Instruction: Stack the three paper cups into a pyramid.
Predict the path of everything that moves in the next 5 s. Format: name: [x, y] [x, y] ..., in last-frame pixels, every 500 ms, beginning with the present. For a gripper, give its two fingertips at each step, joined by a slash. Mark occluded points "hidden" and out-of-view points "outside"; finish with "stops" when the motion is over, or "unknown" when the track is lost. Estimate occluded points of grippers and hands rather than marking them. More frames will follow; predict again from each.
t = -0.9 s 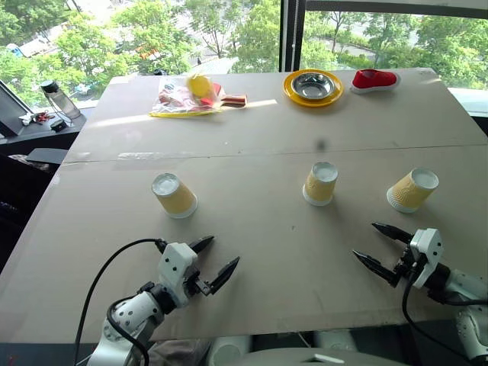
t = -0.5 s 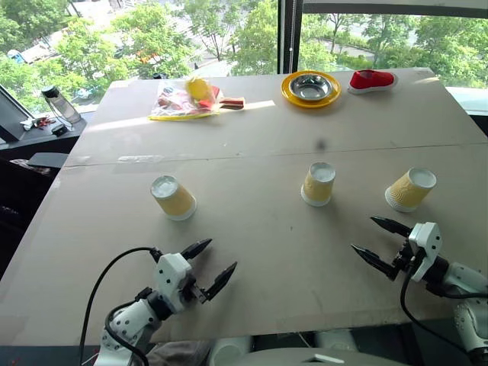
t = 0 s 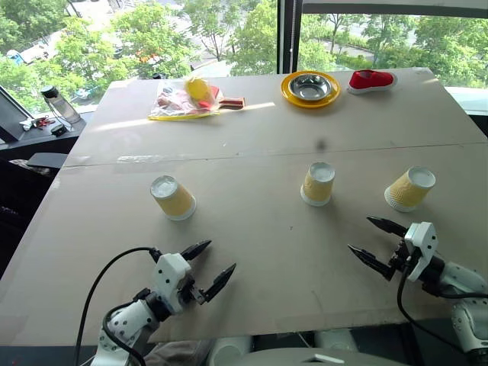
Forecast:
yellow paper cup: [319, 184] [319, 184] [303, 178] [286, 172] [273, 168] [278, 168] [276, 168] [276, 168] [276, 168] [276, 168] [272, 167]
yellow paper cup: [411, 190] [411, 190] [409, 189] [407, 187] [405, 186] [412, 188] [408, 187] [409, 188] [383, 182] [319, 170] [303, 169]
left gripper: [211, 240]/[236, 263] [217, 238]/[239, 263] [216, 217]/[240, 241] [215, 195]/[242, 218] [210, 178]/[239, 200] [246, 170]/[270, 201] [281, 172]/[298, 210] [279, 175]/[297, 213] [259, 182]/[279, 214] [233, 181]/[259, 206] [227, 180]/[254, 203]
right gripper: [348, 245]/[366, 217] [340, 219]/[363, 195] [311, 200]/[333, 178] [282, 181]/[303, 161] [255, 170]/[277, 146] [307, 164]/[336, 138] [397, 169]/[441, 162] [396, 176]/[433, 172] [372, 173]/[402, 167] [308, 165]/[332, 154] [290, 166]/[314, 152]

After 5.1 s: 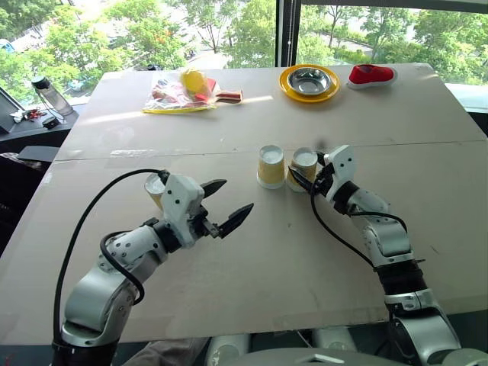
yellow paper cup: [169, 195] [169, 195] [172, 194] [173, 192] [171, 192] [170, 170] [247, 114] [285, 118] [293, 131] [295, 141] [295, 141]
left gripper: [226, 180]/[254, 203] [226, 187]/[255, 208] [148, 192]/[192, 194] [146, 185]/[188, 187] [148, 181]/[182, 182] [148, 158]/[181, 158] [233, 90]/[260, 105] [277, 93]/[298, 112] [288, 106]/[308, 126] [293, 117]/[310, 138] [294, 112]/[312, 141]
right gripper: [288, 166]/[313, 152] [307, 167]/[334, 147] [338, 244]/[348, 207] [330, 242]/[339, 200] [323, 237]/[335, 195] [321, 229]/[335, 188] [343, 206]/[367, 176] [354, 198]/[386, 172] [357, 199]/[390, 174] stops

